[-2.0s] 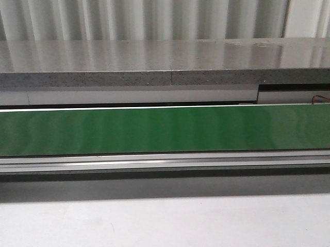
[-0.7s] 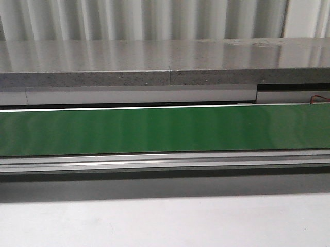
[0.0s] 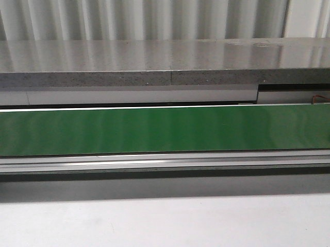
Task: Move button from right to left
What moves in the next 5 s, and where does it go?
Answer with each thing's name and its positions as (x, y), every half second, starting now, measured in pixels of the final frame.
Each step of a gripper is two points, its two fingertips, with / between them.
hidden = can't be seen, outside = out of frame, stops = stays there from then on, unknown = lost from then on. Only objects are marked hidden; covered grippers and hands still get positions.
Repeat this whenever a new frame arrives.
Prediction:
push button with yellow cap and blue base: hidden (329, 113) (329, 114) (320, 115) (303, 115) (286, 116) (268, 117) (251, 117) (233, 117) (216, 118) (198, 118)
robot's left gripper: outside outside outside outside outside outside outside outside outside outside outside/(12, 85)

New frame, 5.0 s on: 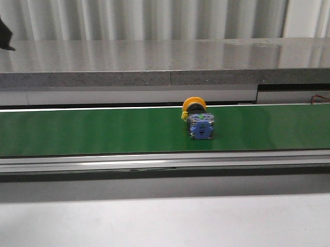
push button with yellow cap and blue base: (199, 118) (179, 119) (160, 119) (142, 120) (138, 118) (90, 67) hidden hidden hidden hidden hidden
robot's left gripper: outside/(11, 85) (95, 104)/(133, 81) (128, 130)/(170, 115) (126, 150)/(168, 141) (134, 142)/(155, 138) (79, 94)/(99, 89) outside outside outside outside outside

